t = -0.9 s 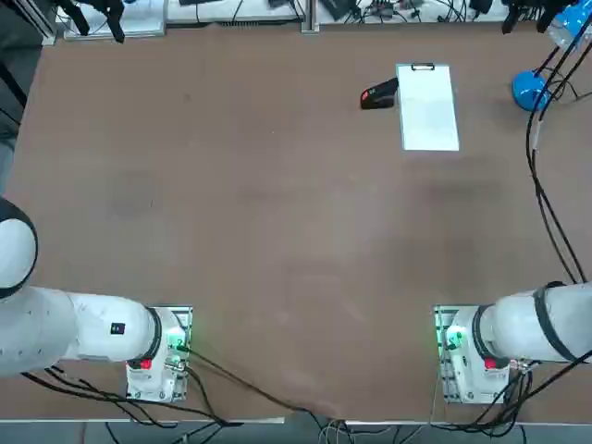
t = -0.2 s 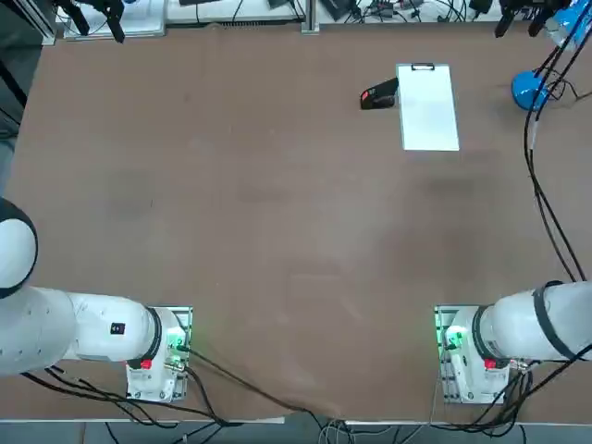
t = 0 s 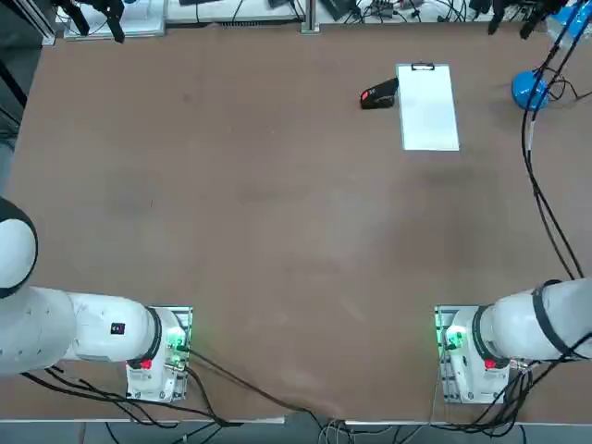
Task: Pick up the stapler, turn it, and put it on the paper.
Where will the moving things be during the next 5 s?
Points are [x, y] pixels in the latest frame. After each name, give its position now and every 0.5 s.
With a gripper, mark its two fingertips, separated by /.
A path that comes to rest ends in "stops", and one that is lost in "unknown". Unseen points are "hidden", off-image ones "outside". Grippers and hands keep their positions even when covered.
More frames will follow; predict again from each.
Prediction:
right gripper: [490, 33]/[524, 38] [462, 30]/[489, 46] [426, 31]/[443, 55] [401, 45]/[410, 70] [389, 59]/[393, 83] [384, 63]/[388, 89] [384, 68]/[389, 92] [384, 73]/[389, 95] [385, 79]/[389, 96] [386, 85]/[389, 96] [387, 81]/[390, 89]

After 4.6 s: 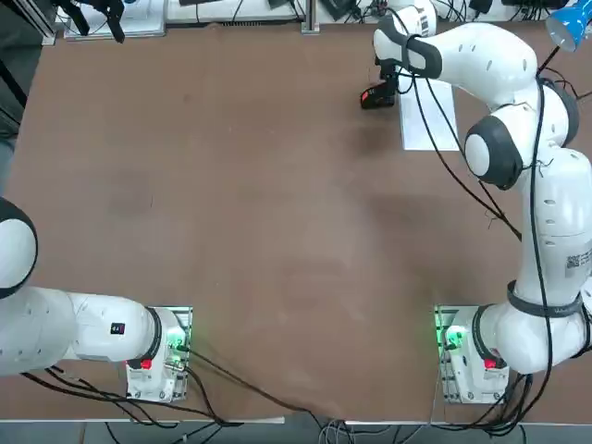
black stapler: [379, 94] [382, 87] [386, 80] [413, 86] [433, 93] [433, 103] [434, 101] [429, 100] stops
right gripper: [386, 86]/[388, 95] [387, 79]/[391, 87] [388, 72]/[393, 80] [411, 77]/[420, 82] [428, 85]/[440, 86] [428, 94]/[441, 96] [428, 92]/[440, 94] [424, 92]/[437, 94] [428, 81]/[445, 83] [435, 66]/[457, 68] [466, 44]/[492, 46]

